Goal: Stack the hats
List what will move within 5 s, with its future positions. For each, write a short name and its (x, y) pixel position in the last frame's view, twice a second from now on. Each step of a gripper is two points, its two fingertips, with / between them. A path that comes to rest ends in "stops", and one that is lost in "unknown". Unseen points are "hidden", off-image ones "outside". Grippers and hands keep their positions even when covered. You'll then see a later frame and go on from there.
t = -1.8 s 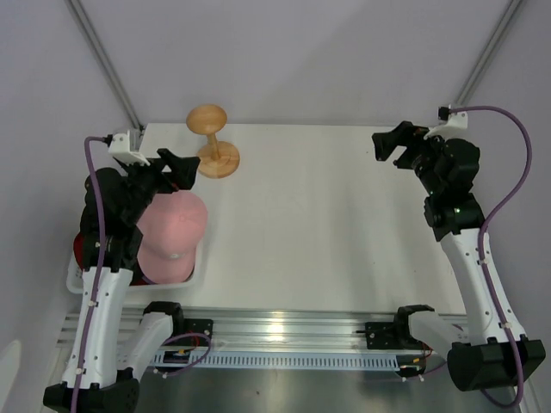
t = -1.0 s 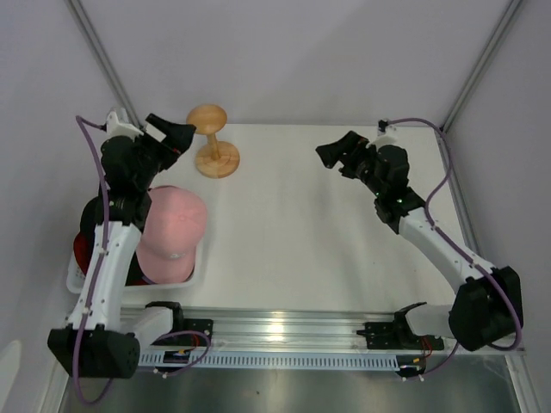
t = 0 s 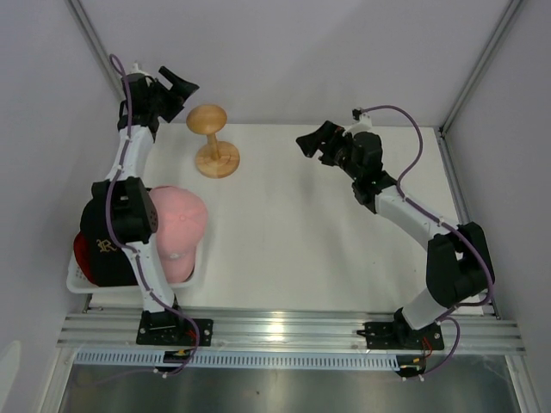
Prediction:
wooden hat stand: (213, 142) (213, 142) (221, 144) (246, 155) (268, 175) (287, 204) (300, 224) (309, 237) stops
robot's left gripper: (184, 106)/(197, 88) (197, 113)/(210, 96) (217, 123)/(228, 108) (251, 132)/(261, 120) (272, 161)/(284, 151) (291, 183)/(306, 176) (304, 210)/(324, 201) (307, 219)/(328, 212) (266, 157)/(293, 151) (158, 200)/(193, 188) (143, 216)/(179, 208)
robot's right gripper: (298, 139)/(319, 145) (298, 141)/(318, 147) (309, 147)/(329, 154) (332, 149)/(354, 157) (348, 156)/(372, 165) (366, 173)/(391, 183) (384, 187)/(409, 200) (385, 189)/(411, 202) (376, 177)/(404, 185) (365, 126)/(395, 131) (376, 99)/(407, 107)

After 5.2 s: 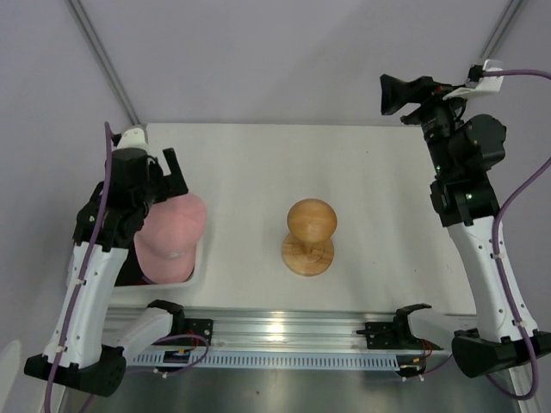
pink cap: (169, 233) (169, 233) (168, 234) (169, 219) (282, 199) (296, 220) (309, 241) (310, 242) (310, 241) (307, 237) (306, 233)
robot's left gripper: (144, 186)/(179, 178) (157, 201)/(192, 198) (160, 222)/(186, 222) (174, 192)/(175, 192) (288, 188)/(289, 189) (325, 211)/(326, 212) (287, 180)/(314, 199) (241, 257)/(264, 260) (262, 258)/(284, 265) (262, 254)/(284, 263) (243, 243)/(266, 240)
robot's right gripper: (385, 76)/(419, 79) (360, 139)/(389, 141) (357, 143)/(381, 144) (368, 145)/(394, 148) (407, 157)/(435, 173) (409, 174)/(436, 190) (372, 174)/(397, 183) (330, 184)/(352, 186) (324, 196)/(333, 197) (336, 214)/(336, 214) (353, 226)/(353, 226)

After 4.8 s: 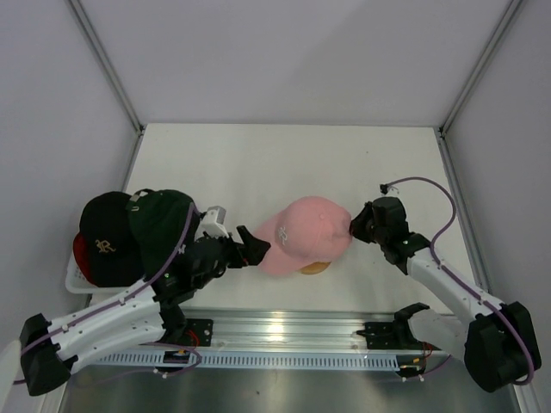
wooden hat stand: (311, 237) (313, 237) (313, 237) (315, 236) (315, 236) (315, 236) (315, 236) (320, 235) (325, 235) stops
pink cap: (305, 234) (309, 230) (315, 231) (314, 232) (311, 230) (309, 227) (311, 227) (316, 228) (321, 229) stops
robot's left gripper: (245, 245)/(268, 243) (243, 246)/(269, 241) (250, 223)/(269, 220) (257, 197)/(280, 198) (246, 211)/(271, 211) (246, 222)/(274, 218) (258, 222)/(279, 218) (270, 215)/(270, 215) (281, 216)/(281, 216) (278, 204)/(279, 204) (248, 202)/(259, 201)
robot's right gripper: (349, 225)/(349, 225) (355, 230)/(357, 232) (356, 215)/(381, 228) (365, 209)/(391, 223) (356, 237)/(380, 252) (354, 242)/(378, 255) (352, 245)/(376, 258) (359, 243)/(384, 257) (382, 225)/(405, 244) (375, 220)/(400, 235) (360, 224)/(382, 234)

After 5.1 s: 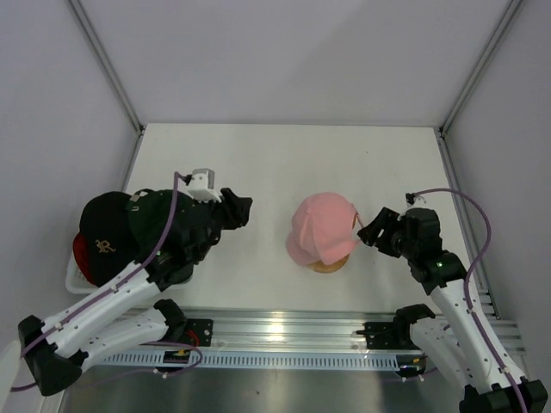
dark green cap: (164, 235) (164, 235) (164, 235) (164, 235) (164, 235) (165, 233) (175, 212) (260, 210) (312, 206) (315, 215) (316, 216)
robot's left gripper: (235, 199)/(250, 198) (211, 199)/(232, 197) (212, 201)/(236, 200) (188, 203)/(222, 199) (156, 205)/(191, 198) (171, 211)/(193, 210) (177, 188)/(177, 188) (259, 190)/(259, 191) (308, 189)/(307, 189) (316, 205)/(316, 205) (318, 206)/(317, 207)
robot's right gripper: (360, 232)/(376, 239) (358, 245)/(371, 252) (357, 233)/(379, 244) (373, 225)/(393, 242) (370, 200)/(392, 211) (374, 188)/(399, 196) (373, 186)/(399, 196) (384, 178)/(409, 192) (391, 183)/(416, 198) (384, 194)/(408, 205) (361, 205)/(380, 212)

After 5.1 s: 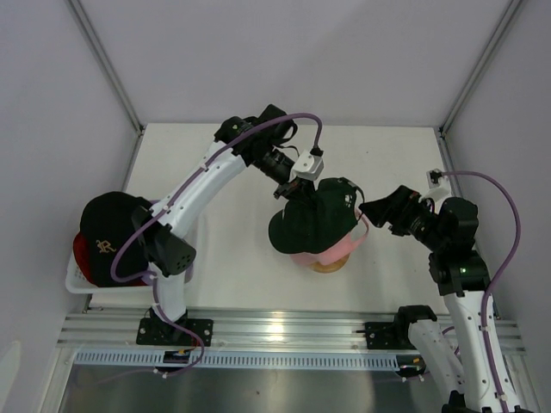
dark green cap: (316, 216) (316, 217) (317, 222) (319, 225) (319, 225) (319, 225) (320, 225) (322, 225) (323, 224) stops
robot's left gripper: (318, 207)/(318, 207) (318, 208)/(317, 209) (312, 211)/(312, 211) (311, 199)/(306, 215) (305, 160)/(314, 189) (290, 164)/(306, 189) (262, 174)/(282, 193) (240, 184)/(266, 195) (238, 198)/(264, 205) (226, 189)/(254, 195) (229, 180)/(261, 183)
robot's right gripper: (361, 204)/(380, 210) (359, 204)/(370, 207) (378, 211)/(383, 213) (366, 218)/(383, 226) (356, 211)/(374, 218) (358, 204)/(375, 209) (351, 209)/(364, 212) (368, 217)/(368, 217) (371, 242)/(371, 242) (362, 244)/(371, 247) (386, 200)/(415, 214)

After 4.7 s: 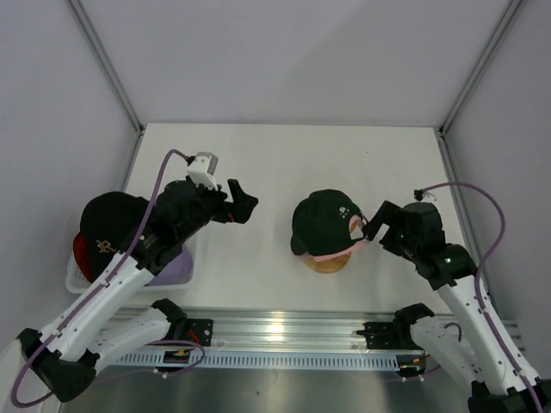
black cap with gold logo: (114, 238) (114, 238) (119, 238) (120, 237) (133, 219) (190, 198) (288, 190) (319, 188) (321, 197) (320, 203) (320, 207)
robot's left gripper: (228, 194)/(256, 199) (205, 170)/(240, 169) (94, 204)/(127, 181) (102, 221)/(129, 205) (117, 208)/(117, 208) (179, 167)/(179, 167) (277, 173)/(277, 173) (301, 165)/(301, 165) (307, 179)/(307, 179) (312, 187)/(312, 187) (312, 191)/(312, 191)
robot's right gripper: (365, 228)/(392, 242) (377, 169)/(408, 179) (351, 167)/(379, 171) (342, 173)/(369, 175) (344, 170)/(372, 171) (367, 162)/(395, 171) (384, 172)/(411, 183) (369, 192)/(392, 201) (367, 205)/(388, 216) (358, 212)/(374, 222) (357, 217)/(364, 220)

